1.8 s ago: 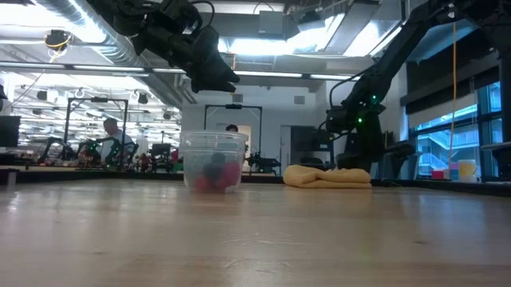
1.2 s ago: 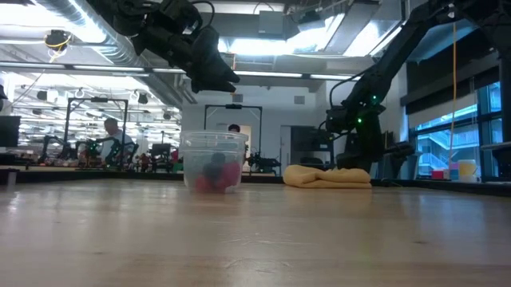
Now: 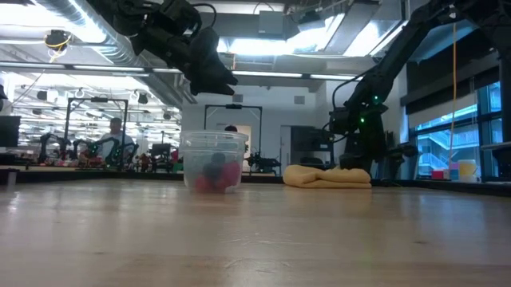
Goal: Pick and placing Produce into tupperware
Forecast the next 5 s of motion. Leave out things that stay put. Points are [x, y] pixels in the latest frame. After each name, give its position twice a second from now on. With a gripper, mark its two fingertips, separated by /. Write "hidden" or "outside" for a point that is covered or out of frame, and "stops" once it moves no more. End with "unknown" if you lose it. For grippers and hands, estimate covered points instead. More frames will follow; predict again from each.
dark berry: hidden hidden hidden hidden [299, 106] [278, 108] [241, 112] [221, 118] [225, 127] [219, 153] [217, 159]
robot's left gripper: [233, 92]/[236, 83] [236, 89]/[239, 80] [236, 89]/[238, 80] [236, 89]/[238, 80] [237, 81]/[237, 69] [228, 39]/[226, 25] [220, 32]/[217, 17] [218, 37]/[216, 23] stops
robot's right gripper: [376, 186]/[394, 183] [380, 188]/[390, 187] [380, 189]/[389, 187] [376, 180]/[385, 177] [342, 146]/[350, 147] [246, 70]/[252, 79] [218, 89]/[224, 97] [215, 119]/[221, 125] [222, 129]/[227, 134] [221, 128]/[227, 135] [227, 71]/[233, 83]

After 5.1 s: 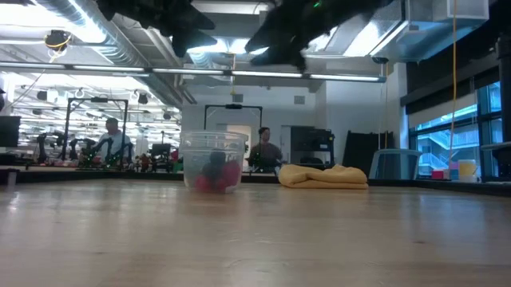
robot's left gripper: [216, 42]/[213, 28] [211, 55]/[215, 45] [197, 101]/[210, 96] [191, 156]/[205, 152] [183, 163]/[198, 160] [180, 173]/[195, 170] [184, 173]/[198, 170] [183, 180]/[197, 180] [182, 181]/[197, 181] [185, 181]/[193, 181] [187, 181]/[192, 181]
robot's right gripper: [239, 56]/[245, 67] [287, 35]/[291, 48] [304, 44]/[309, 54] [309, 63]/[313, 68] [312, 70]/[316, 74] stops

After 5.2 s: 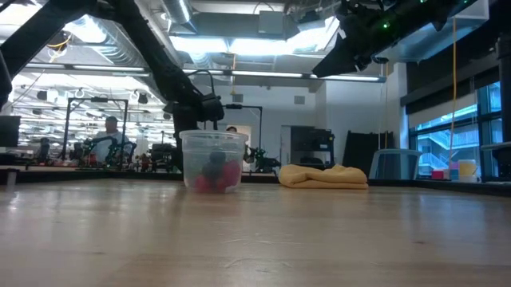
small blueberry: hidden hidden [224, 77] [220, 36] [211, 95] [209, 136] [208, 145] [200, 159] [191, 174] stops
robot's left gripper: [187, 181]/[191, 181] [199, 156]/[202, 156] [223, 84]/[225, 80] [225, 35]/[225, 30] [214, 94]/[213, 91] [211, 143]/[211, 142] [211, 148]/[211, 147] [212, 148]/[211, 147] [228, 121]/[229, 116] [242, 43]/[244, 32] [229, 71]/[230, 61]
robot's right gripper: [313, 73]/[316, 75] [313, 73]/[316, 76] [314, 74]/[316, 75] [312, 71]/[316, 75] [311, 70]/[317, 77] [311, 69]/[317, 78] [311, 69]/[317, 78] [311, 70]/[317, 77] [308, 46]/[311, 53] outside outside

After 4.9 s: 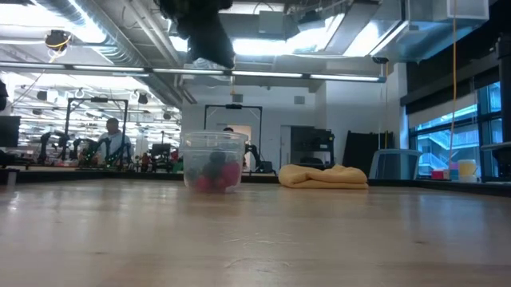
robot's left gripper: [232, 64]/[233, 54] [223, 76]/[226, 64] [219, 74]/[221, 60] [217, 76]/[220, 62] stops

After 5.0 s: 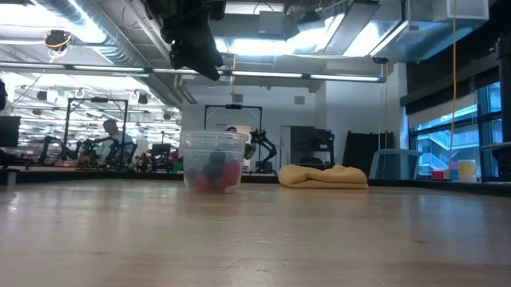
large blackberry: hidden hidden hidden [414, 44] [299, 24] [251, 46] [227, 79] [204, 112] [208, 139] [206, 156] [204, 167]
robot's left gripper: [217, 77]/[220, 65] [218, 78]/[221, 67] [218, 78]/[221, 67] [211, 82]/[214, 70] [193, 8]/outside outside outside [158, 15]/outside [158, 19]/[153, 1] stops
robot's right gripper: outside outside outside outside [337, 45]/[337, 45] [204, 45]/[204, 45] [207, 102]/[207, 102] [211, 131]/[211, 131] [218, 157]/[218, 157] [217, 158]/[220, 158] [222, 97]/[226, 100]

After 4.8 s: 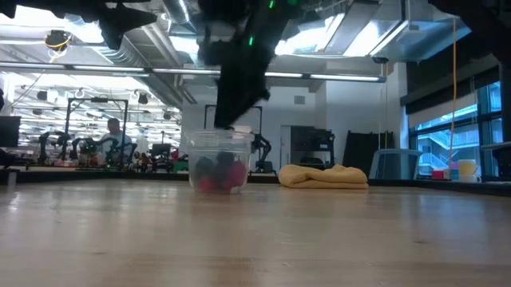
robot's left gripper: [158, 19]/[153, 2] [154, 16]/outside [151, 25]/[148, 10] [134, 29]/[133, 16] [125, 58]/[129, 49] [138, 77]/[142, 66] [138, 83]/[142, 74] stops
robot's right gripper: [218, 138]/[222, 139] [263, 49]/[268, 52] [341, 29]/[342, 35] [376, 47]/[378, 53] [393, 57]/[395, 62] [394, 72]/[396, 77] [391, 86]/[393, 92] stops

